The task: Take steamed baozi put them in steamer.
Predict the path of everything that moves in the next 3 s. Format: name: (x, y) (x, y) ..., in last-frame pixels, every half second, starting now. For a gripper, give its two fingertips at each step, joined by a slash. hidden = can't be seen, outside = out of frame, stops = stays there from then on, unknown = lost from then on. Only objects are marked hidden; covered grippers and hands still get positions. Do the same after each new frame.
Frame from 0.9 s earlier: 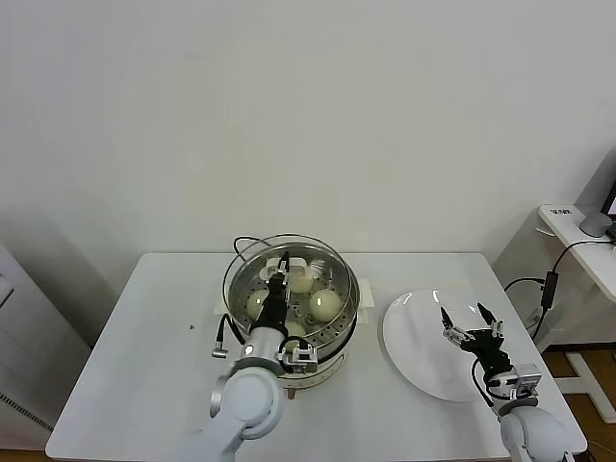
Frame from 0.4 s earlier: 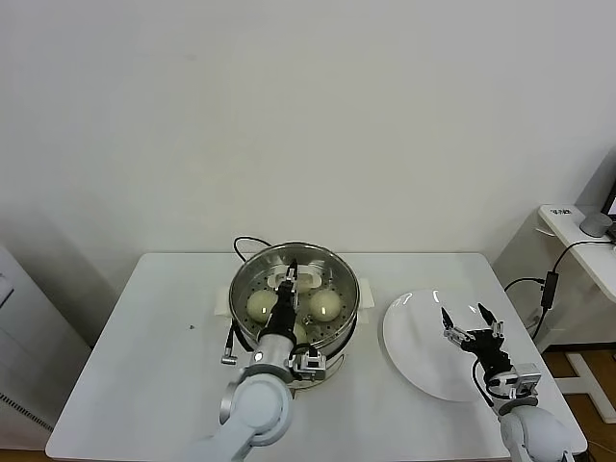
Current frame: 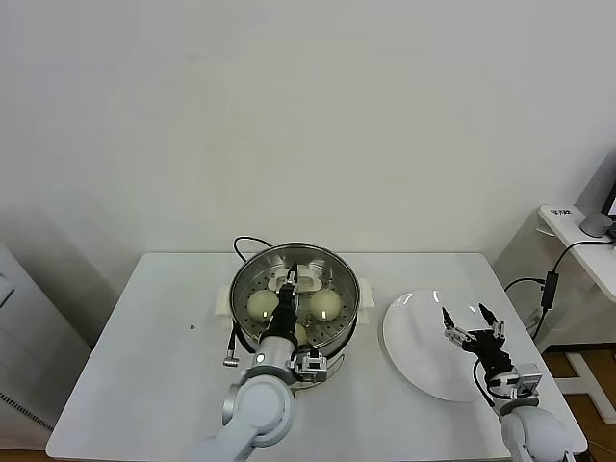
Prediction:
robot's left gripper: (293, 265)/(293, 267) (286, 266)/(288, 277) (279, 249)/(303, 282) (174, 251)/(213, 264) (148, 286)/(184, 290) (143, 308)/(178, 309) (139, 316)/(174, 316)
robot's right gripper: (484, 307)/(449, 309) (484, 308)/(449, 310) (478, 310)/(444, 311) (485, 312)/(450, 313) (486, 315)/(450, 314) (486, 323)/(450, 321) (486, 326)/(451, 323)

